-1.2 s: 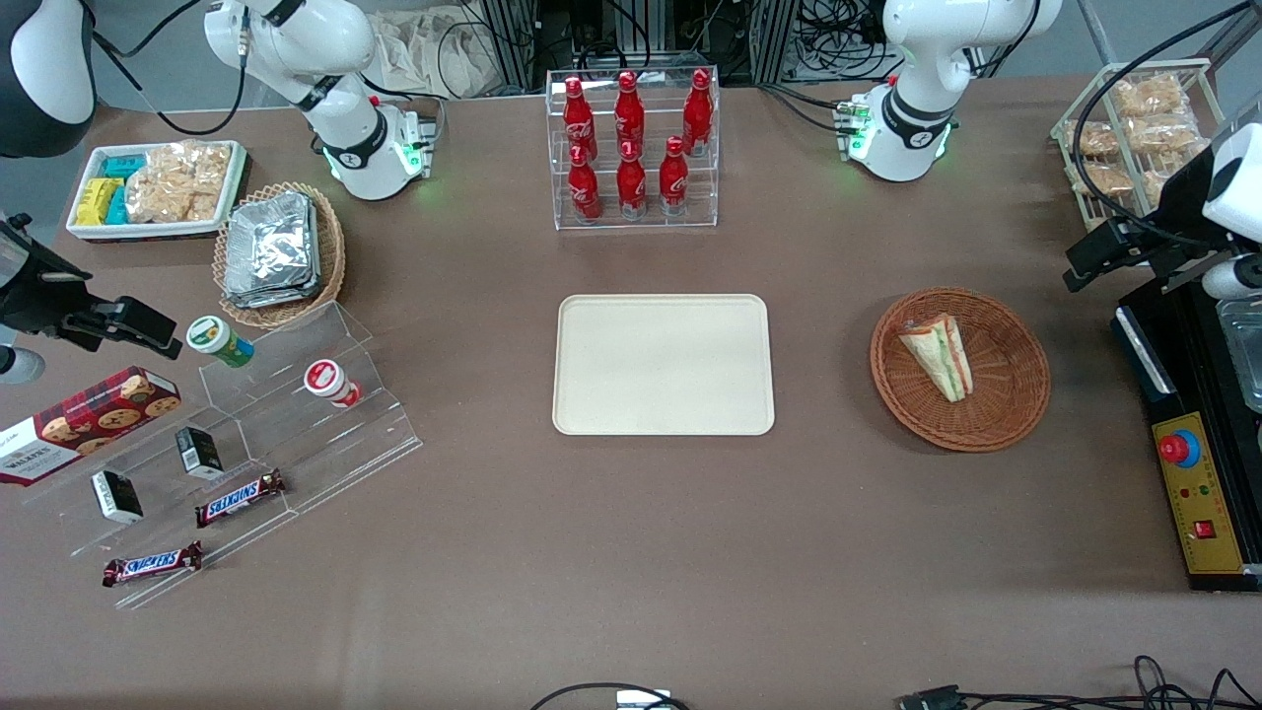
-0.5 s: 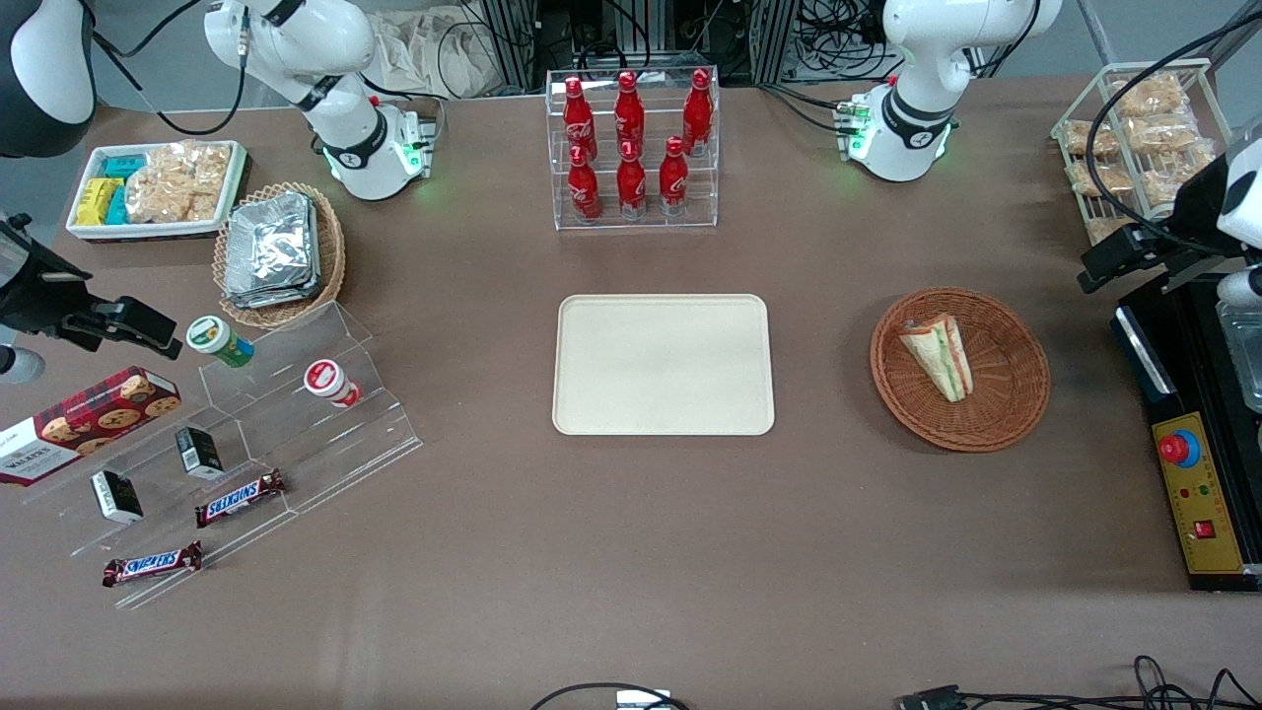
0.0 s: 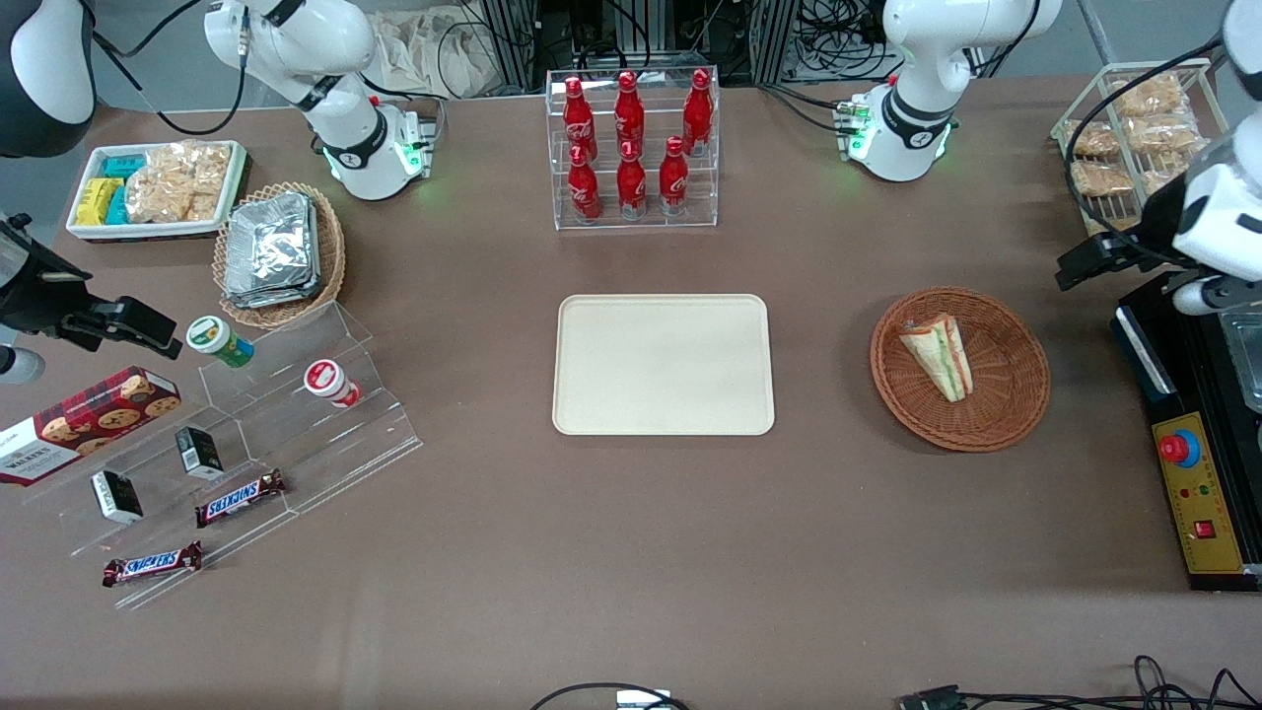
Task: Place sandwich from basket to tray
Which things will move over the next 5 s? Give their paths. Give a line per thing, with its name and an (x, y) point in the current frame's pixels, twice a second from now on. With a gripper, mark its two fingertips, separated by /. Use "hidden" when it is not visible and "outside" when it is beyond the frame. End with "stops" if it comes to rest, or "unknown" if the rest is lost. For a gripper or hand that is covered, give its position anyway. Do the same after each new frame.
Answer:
wrapped triangular sandwich: (941, 355) (941, 355) (941, 355) (941, 355) (941, 355) (958, 342) (988, 319) (1031, 279) (821, 281) (770, 339) (752, 373)
gripper: (1064, 282)/(1138, 264) (1010, 285)/(1071, 265) (964, 311)/(1018, 293) (926, 352)/(974, 335) (915, 354)/(960, 338) (928, 349)/(946, 343) (987, 307)/(997, 304) (1024, 260)/(1037, 258) (793, 230)/(806, 230) (757, 309)/(767, 309) (740, 353)/(749, 354)

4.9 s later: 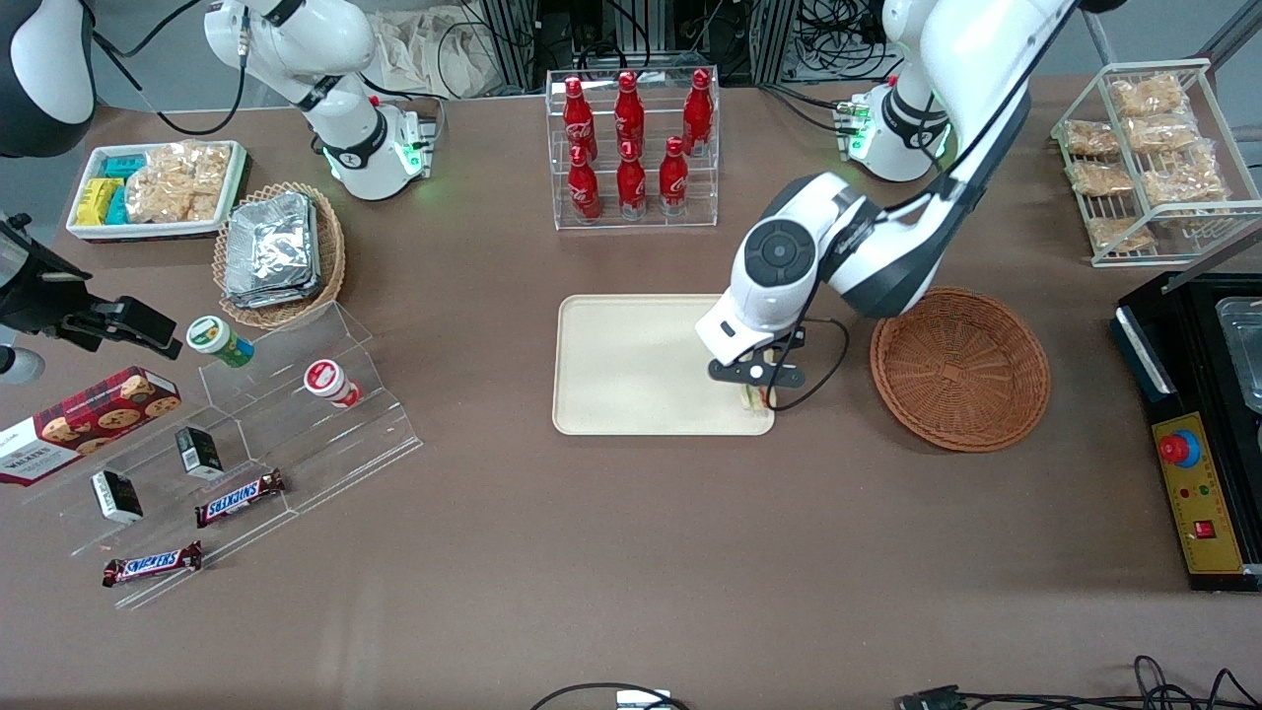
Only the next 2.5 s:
wrapped triangular sandwich: (755, 373) (740, 374) (726, 375) stops
gripper: (749, 348)/(758, 349) (725, 355)/(733, 356) (716, 351)/(746, 356) (726, 347)/(783, 352) (781, 311)/(851, 306) (938, 298)/(1017, 290)

